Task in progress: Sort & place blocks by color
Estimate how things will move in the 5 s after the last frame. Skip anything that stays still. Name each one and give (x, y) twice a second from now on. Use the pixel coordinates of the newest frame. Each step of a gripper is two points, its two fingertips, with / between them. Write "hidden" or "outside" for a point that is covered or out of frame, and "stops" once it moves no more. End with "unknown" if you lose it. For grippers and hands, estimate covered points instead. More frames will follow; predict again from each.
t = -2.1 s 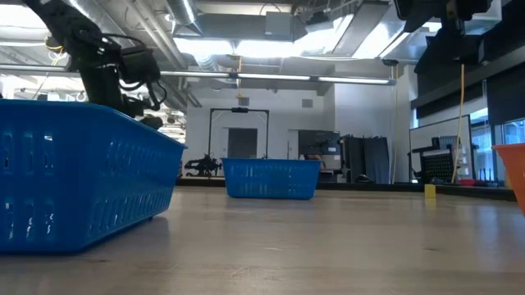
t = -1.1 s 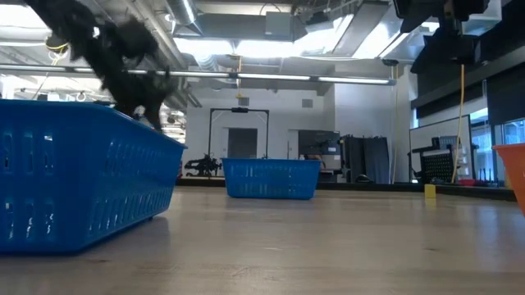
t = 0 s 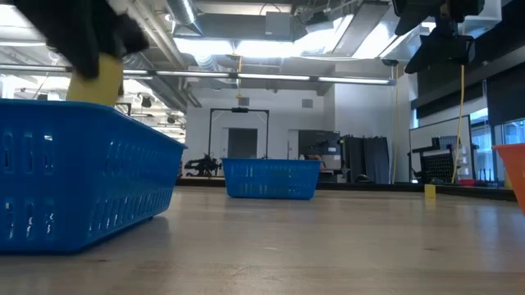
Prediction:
yellow block: (94, 88) (70, 156) hidden hidden hidden hidden hidden hidden hidden hidden hidden
yellow block: hidden hidden hidden hidden hidden (5, 7) (64, 106) (60, 165) (39, 208) (34, 216) (34, 216)
robot's left gripper: (118, 90)/(101, 76) (123, 124)/(89, 96) outside outside outside outside (97, 112)/(80, 101) (122, 141)/(90, 108) (230, 39)/(246, 5) (225, 13)/outside (227, 28)/outside
robot's right gripper: (397, 37)/(407, 73) (397, 37)/(407, 73) (396, 36)/(406, 72) (394, 37)/(406, 72) (389, 39)/(402, 73) (388, 39)/(403, 74) (388, 40)/(403, 74) (389, 40)/(402, 74) (393, 110)/(421, 119) (413, 172)/(442, 180) (423, 194)/(450, 199)

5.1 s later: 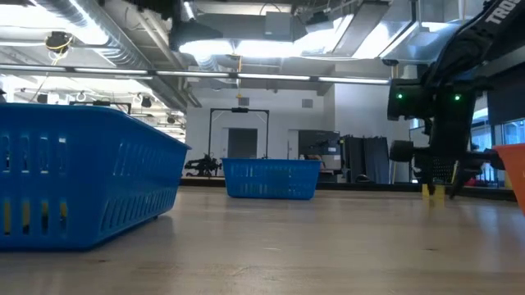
yellow block: (34, 216) (34, 216) (34, 216) (36, 216) (44, 217) stops
yellow block: (433, 191) (366, 141) (228, 67) (107, 104) hidden hidden hidden hidden hidden hidden hidden
robot's left gripper: (225, 34)/(230, 1) (186, 48)/(186, 46) (183, 40)/(183, 40) (181, 32)/(181, 32) (176, 21)/(176, 21) (178, 18)/(178, 18) (179, 25)/(179, 25) (179, 19)/(179, 19) outside (140, 39)/(140, 39) (140, 46)/(139, 46)
robot's right gripper: (428, 195)/(449, 198) (366, 142)/(371, 144) (253, 62)/(257, 70) (128, 113)/(141, 126) (135, 46)/(176, 96) (353, 34)/(358, 62) outside/(416, 11) outside outside outside outside

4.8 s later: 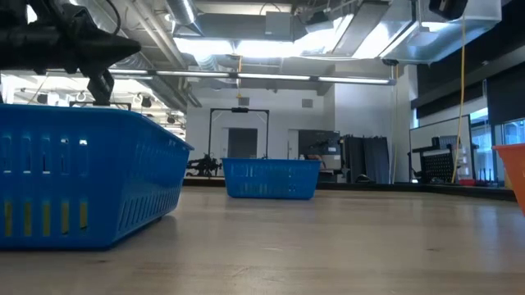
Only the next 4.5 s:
robot's right gripper: outside outside outside (414, 62)/(414, 62) (419, 70)/(418, 72) stops

